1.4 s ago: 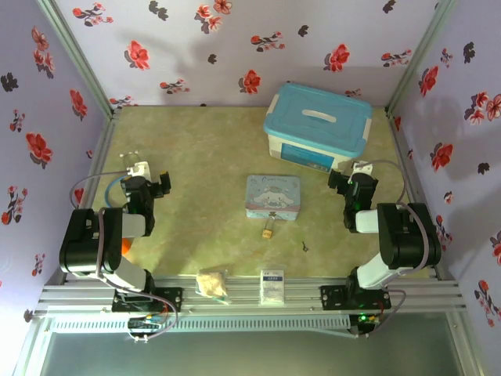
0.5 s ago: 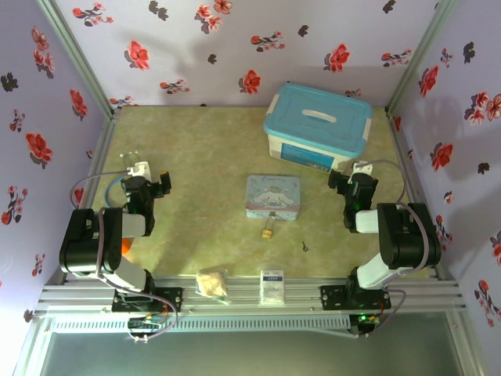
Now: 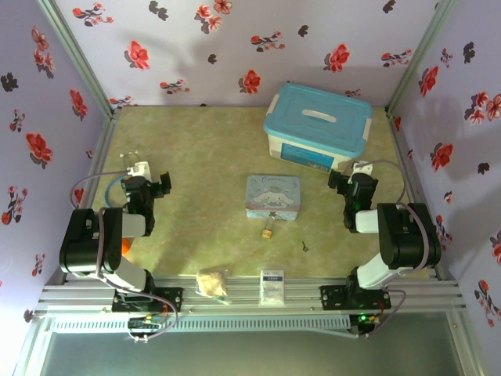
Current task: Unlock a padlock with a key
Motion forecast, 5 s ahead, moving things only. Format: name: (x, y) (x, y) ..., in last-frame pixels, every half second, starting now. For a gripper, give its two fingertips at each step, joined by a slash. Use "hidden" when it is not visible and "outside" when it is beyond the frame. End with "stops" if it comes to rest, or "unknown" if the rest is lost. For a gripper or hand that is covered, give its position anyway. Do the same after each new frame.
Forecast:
robot's left gripper: (134, 175)/(161, 170) (129, 168)/(157, 163) (146, 162)/(168, 154) (210, 182)/(232, 181) (243, 200)/(265, 205) (246, 201)/(268, 206) (243, 202)/(265, 206) (243, 201)/(265, 204) (259, 206)/(271, 207) (269, 214)/(274, 214) (270, 212)/(270, 212)
robot's right gripper: (339, 172)/(365, 178) (342, 167)/(369, 173) (330, 173)/(352, 184) (300, 218)/(319, 222) (306, 245)/(316, 246) (304, 250)/(310, 250) (304, 250)/(306, 250) (304, 247)/(304, 247) (287, 230)/(287, 230) (270, 229)/(270, 229) (262, 229)/(280, 223)

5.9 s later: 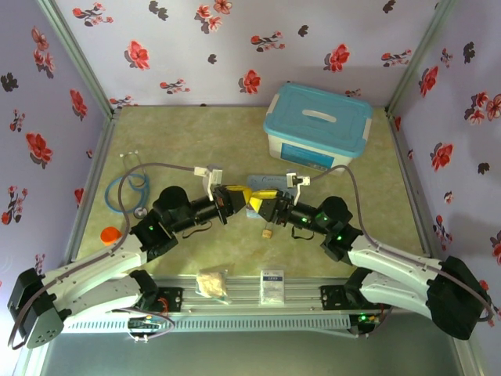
small metal key: hidden hidden hidden hidden hidden (247, 197) (248, 197) (248, 197) (261, 200) (292, 207) (300, 213)
robot's left gripper: (251, 189)/(251, 189) (252, 185)/(252, 185) (251, 184)/(251, 184) (251, 185)/(251, 185) (249, 184)/(249, 184) (250, 183)/(250, 183) (252, 183)/(252, 183) (251, 183)/(251, 183) (235, 183)/(248, 184) (249, 207)/(264, 210) (262, 224)/(272, 227)
robot's right gripper: (251, 200)/(253, 195) (249, 200)/(250, 196) (246, 199)/(246, 197) (248, 197)/(248, 197) (248, 200)/(249, 197) (249, 198)/(250, 197) (250, 197)/(250, 196) (250, 197)/(250, 197) (262, 202)/(262, 202) (301, 209)/(301, 209) (305, 216)/(305, 216)

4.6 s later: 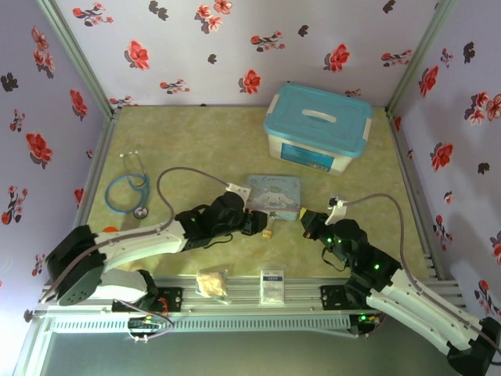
small metal key: (300, 208) (301, 214) (300, 215) (299, 216) (298, 218) (295, 222) hidden hidden (273, 221) (275, 232) (275, 224)
brass padlock: (268, 230) (268, 230) (270, 228) (272, 227) (273, 225) (271, 224) (259, 222) (247, 221) (250, 216) (257, 215) (260, 212)
light blue cartoon tin box: (272, 197) (272, 197) (273, 197) (273, 197) (273, 196) (271, 196) (259, 195) (247, 195) (246, 192) (248, 188) (246, 185)
robot's left gripper: (254, 212)/(267, 215) (263, 226)/(271, 229) (264, 230)/(273, 233) (268, 229)/(276, 232) (274, 229)/(277, 230) (272, 228)/(274, 228) (256, 225)/(258, 225) (250, 224)/(252, 223) (252, 217)/(254, 216) (260, 217)/(261, 216) (262, 213)/(262, 211)
robot's right gripper: (304, 210)/(304, 210) (305, 216)/(305, 216) (305, 218)/(305, 218) (305, 219)/(305, 219) (304, 220)/(304, 220) (298, 226)/(298, 226) (279, 223)/(279, 223) (270, 211)/(270, 211) (278, 219)/(278, 219) (279, 231)/(279, 231) (280, 224)/(280, 224)

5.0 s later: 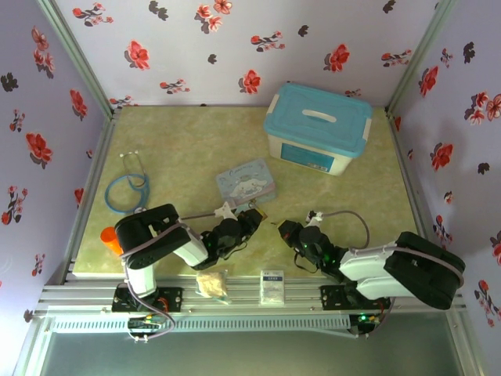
small metal key: (275, 224) (276, 217) (274, 216) (272, 216) (270, 216) (273, 216) (274, 214) (272, 212) (268, 214) (266, 222) (265, 224)
brass padlock: (260, 212) (263, 209) (262, 208) (262, 207) (262, 206) (265, 207) (265, 207) (264, 207) (264, 209) (258, 219) (257, 223)
robot's left gripper: (262, 213)/(262, 211) (265, 210)/(265, 208) (265, 209)/(266, 208) (262, 206)/(263, 204) (262, 206)/(263, 204) (266, 208)/(266, 207) (267, 206)/(267, 204) (266, 208)/(267, 206) (266, 209)/(266, 208) (260, 219)/(261, 218) (254, 226)/(257, 218)
robot's right gripper: (280, 224)/(280, 224) (283, 218)/(283, 218) (281, 216)/(281, 216) (275, 217)/(275, 217) (277, 215)/(277, 215) (278, 217)/(278, 217) (279, 217)/(279, 217) (279, 208)/(279, 208) (272, 213)/(272, 213) (269, 220)/(269, 220) (267, 222)/(267, 222)

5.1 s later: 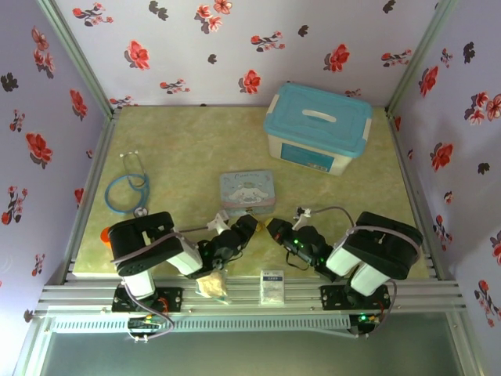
small metal key: (265, 224) (266, 208) (268, 208) (266, 207) (264, 207) hidden (287, 237) (287, 237) hidden hidden hidden
robot's left gripper: (253, 226)/(256, 217) (252, 221)/(256, 209) (259, 210)/(260, 199) (261, 211)/(263, 203) (262, 210)/(263, 205) (259, 207)/(259, 204) (253, 210)/(254, 207) (238, 208)/(250, 205) (240, 212)/(253, 210) (237, 212)/(250, 210) (236, 213)/(249, 210)
robot's right gripper: (267, 221)/(267, 221) (270, 207)/(270, 207) (273, 208)/(273, 208) (271, 205)/(271, 205) (268, 205)/(268, 205) (267, 205)/(267, 205) (270, 207)/(271, 207) (288, 222)/(309, 225) (278, 238)/(290, 237) (285, 238)/(288, 238) (292, 241)/(300, 241)

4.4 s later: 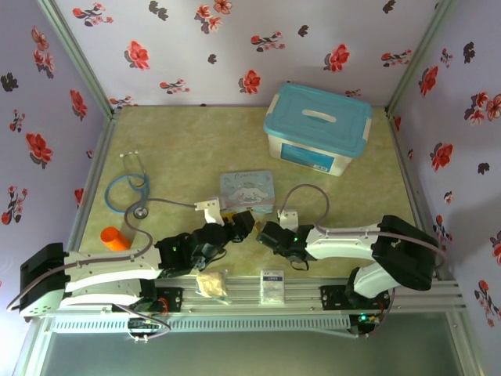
robot's left gripper: (238, 212)/(251, 210) (236, 213)/(249, 210) (236, 212)/(249, 210) (236, 213)/(249, 210) (235, 212)/(248, 209) (236, 214)/(250, 211) (237, 213)/(251, 210) (234, 209)/(248, 206) (250, 209)/(264, 204) (263, 201)/(270, 197) (266, 205)/(271, 198)
robot's right gripper: (284, 239)/(287, 238) (292, 240)/(296, 240) (296, 239)/(306, 239) (290, 236)/(296, 236) (292, 237)/(292, 237) (298, 244)/(306, 244) (300, 242)/(302, 242) (298, 238)/(298, 238) (276, 218)/(276, 218) (271, 216)/(271, 216) (270, 210)/(270, 210)

